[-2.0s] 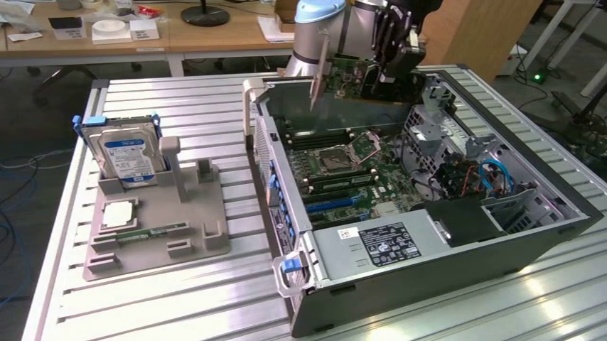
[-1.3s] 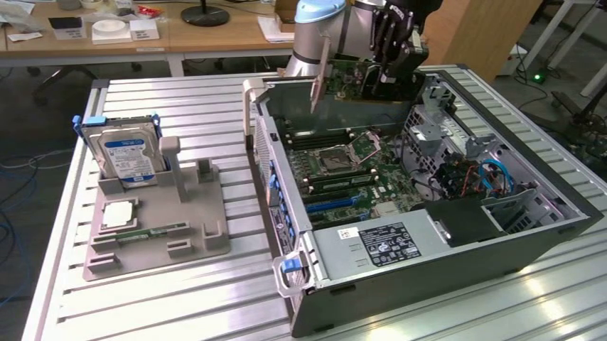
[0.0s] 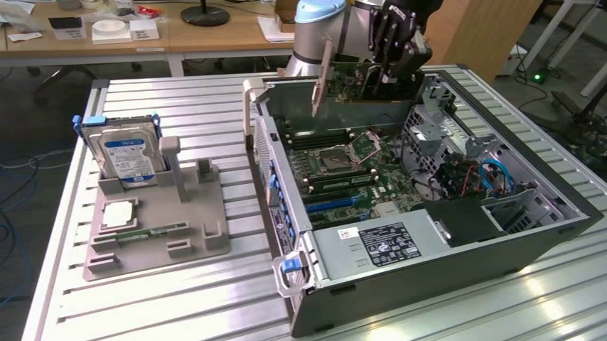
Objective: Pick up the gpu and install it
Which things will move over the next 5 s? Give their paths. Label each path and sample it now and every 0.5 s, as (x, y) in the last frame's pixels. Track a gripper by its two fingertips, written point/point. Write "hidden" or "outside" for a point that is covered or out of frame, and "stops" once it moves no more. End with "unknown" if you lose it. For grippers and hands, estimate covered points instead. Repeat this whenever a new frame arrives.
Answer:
green graphics card with metal bracket: (369, 82) (370, 84) (370, 85) (370, 86) (370, 87) (370, 88) (370, 90) (370, 91) stops

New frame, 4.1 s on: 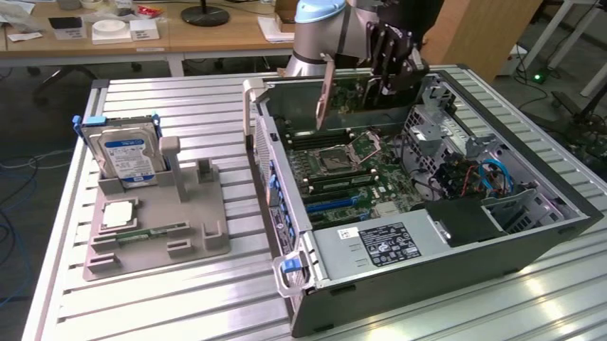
green graphics card with metal bracket: (370, 93) (370, 94) (369, 96) (369, 97) (369, 99) (368, 100) (368, 102) (367, 105) (367, 108) (366, 111) (366, 114)
gripper: (374, 97)/(379, 104) (373, 98)/(378, 105) (373, 99)/(378, 106) (373, 100)/(378, 107) (372, 102)/(377, 109) (373, 103)/(377, 110) (372, 104)/(377, 111) (373, 106)/(378, 114) (372, 109)/(377, 116) (372, 113)/(376, 120) (371, 116)/(376, 123)

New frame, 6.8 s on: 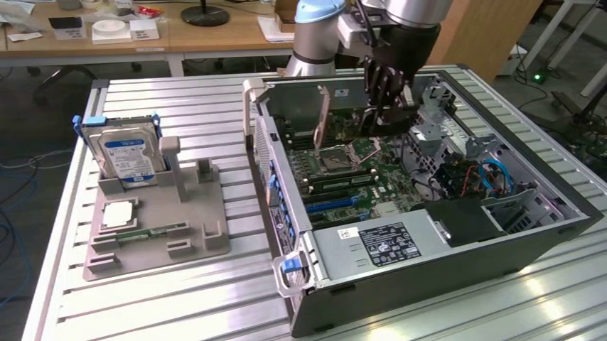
green graphics card with metal bracket: (363, 121) (362, 123) (361, 125) (360, 128) (359, 130) (358, 132) (356, 134) (355, 136) (354, 139) (353, 141) (352, 143)
gripper: (371, 124)/(375, 132) (372, 127)/(376, 134) (368, 129)/(372, 137) (366, 130)/(370, 138) (365, 132)/(369, 139) (363, 134)/(367, 141) (361, 136)/(365, 144) (360, 138)/(364, 146) (359, 141)/(363, 148) (358, 143)/(362, 150) (357, 145)/(361, 153)

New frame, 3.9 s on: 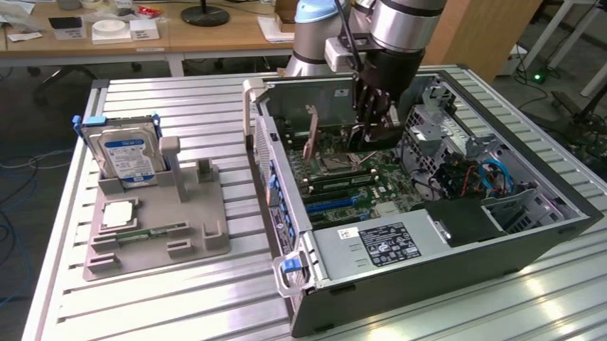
green graphics card with metal bracket: (355, 138) (353, 140) (352, 142) (351, 144) (349, 145) (349, 146) (349, 147) (348, 148) (348, 150) stops
gripper: (359, 140)/(363, 148) (358, 142)/(362, 150) (357, 145)/(361, 152) (356, 147)/(359, 154) (354, 148)/(358, 155) (354, 148)/(358, 156) (353, 148)/(357, 156) (353, 149)/(357, 157) (355, 152)/(358, 160) stops

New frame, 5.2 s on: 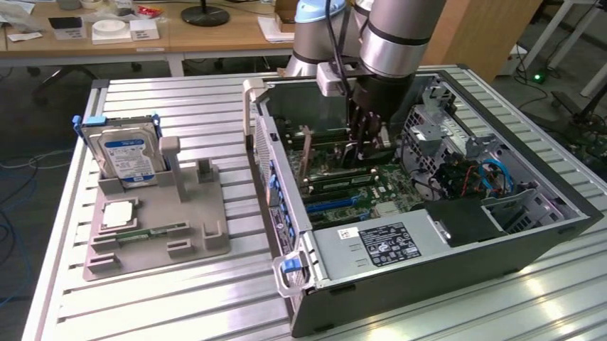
green graphics card with metal bracket: (346, 154) (346, 156) (346, 158) (345, 160) (344, 162) (344, 164) (344, 165) (343, 168) (342, 170) stops
gripper: (353, 157)/(357, 165) (353, 158)/(357, 166) (353, 160)/(357, 168) (351, 162)/(355, 170) (350, 164)/(354, 172) (351, 166)/(354, 174) (351, 167)/(354, 175) (349, 169)/(353, 177) (348, 171)/(351, 179) stops

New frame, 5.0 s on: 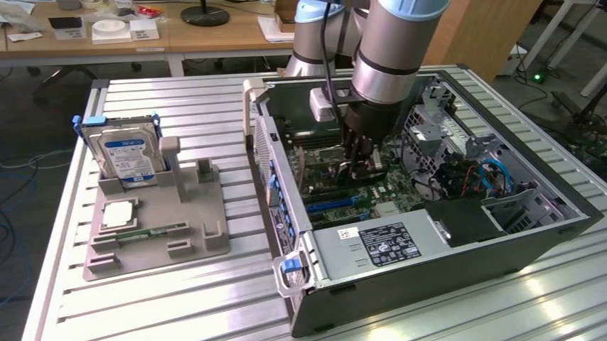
green graphics card with metal bracket: (340, 173) (340, 175) (339, 177) (338, 178) (337, 180) (336, 181) (335, 183) (334, 184) stops
gripper: (348, 175)/(351, 183) (347, 176)/(350, 184) (346, 178)/(349, 186) (346, 180)/(349, 188) (344, 181)/(348, 189) (344, 183)/(347, 191) (343, 184)/(347, 192) (342, 186)/(346, 194) stops

